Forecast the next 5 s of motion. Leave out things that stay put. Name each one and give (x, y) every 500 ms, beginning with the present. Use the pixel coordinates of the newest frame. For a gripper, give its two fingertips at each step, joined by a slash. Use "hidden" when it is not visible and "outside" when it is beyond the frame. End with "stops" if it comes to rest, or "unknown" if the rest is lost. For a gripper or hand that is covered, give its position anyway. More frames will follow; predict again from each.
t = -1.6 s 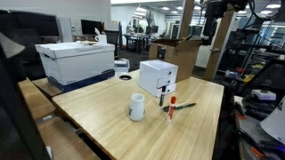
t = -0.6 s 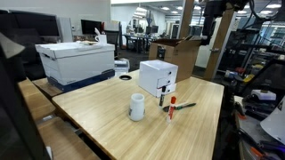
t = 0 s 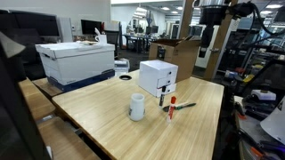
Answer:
gripper: (202, 53)/(201, 57) (201, 65)/(205, 73) (201, 75)/(210, 87) (201, 76)/(210, 87) (198, 80)/(207, 94) (188, 86)/(194, 100) (181, 92)/(183, 106) (176, 96)/(177, 109) (174, 99)/(173, 112) (172, 99)/(169, 111) (170, 102)/(168, 110)

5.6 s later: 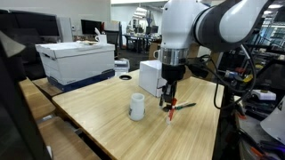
red marker: (171, 111) (174, 110) (181, 108) (167, 100) (153, 92) (139, 85) (136, 83) (136, 85) (137, 92) (138, 102) (138, 102)
gripper: (170, 106)/(169, 109) (173, 107)/(173, 109) (179, 104)/(179, 107) (166, 91)/(165, 94) (147, 84)/(146, 87) (137, 79)/(135, 82) (134, 77)/(133, 79) (134, 79)/(132, 82) (136, 83)/(133, 87) (137, 78)/(130, 87) (143, 70)/(133, 81)

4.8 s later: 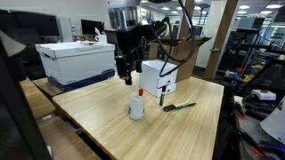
gripper: (139, 72)/(130, 84) (152, 69)/(143, 79) (166, 72)/(158, 81) (171, 77)/(164, 87) (171, 80)/(164, 89) (171, 82)/(164, 91) (170, 85)/(164, 95) (169, 87)/(162, 97) (165, 86)/(158, 96) (164, 87)/(157, 95) (163, 90)/(159, 94)

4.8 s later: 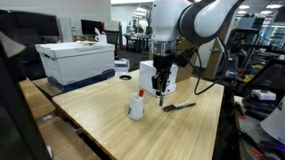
black marker: (162, 97) (162, 98) (163, 94) (164, 90) (157, 82) (148, 76) (142, 79) (140, 81) (139, 82) stops
gripper: (163, 89)/(158, 95) (162, 92)/(160, 94) (164, 92)/(163, 94) (164, 83)/(163, 85) (157, 69)/(155, 72) (148, 66)/(146, 68) (141, 69)/(139, 71) (139, 72)/(138, 74) (139, 73)/(137, 76) stops

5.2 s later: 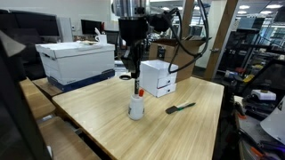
black marker: (137, 84) (137, 85) (137, 85) (137, 102) (137, 105) stops
gripper: (136, 75)/(135, 77) (136, 76)/(134, 79) (136, 77)/(134, 80) (137, 77)/(134, 82) (139, 73)/(132, 83) (145, 68)/(137, 79) (159, 72)/(155, 83) (167, 80)/(172, 91) (170, 87)/(181, 97) (167, 92)/(181, 102) (168, 98)/(183, 107)

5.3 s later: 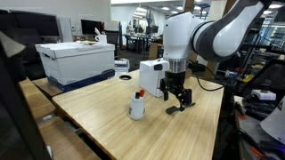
green pen: (186, 107) (186, 107) (186, 107) (186, 107) (186, 107) (186, 107) (186, 107) (186, 107) (188, 108) (191, 110) (191, 110)
gripper: (167, 100)/(181, 110) (163, 102)/(176, 113) (163, 103)/(175, 115) (163, 104)/(175, 116) (164, 105)/(176, 117) (164, 106)/(175, 117) (165, 107)/(174, 116) (168, 111)/(172, 114) (170, 112)/(170, 113) (168, 112)/(168, 113) (160, 98)/(161, 98)

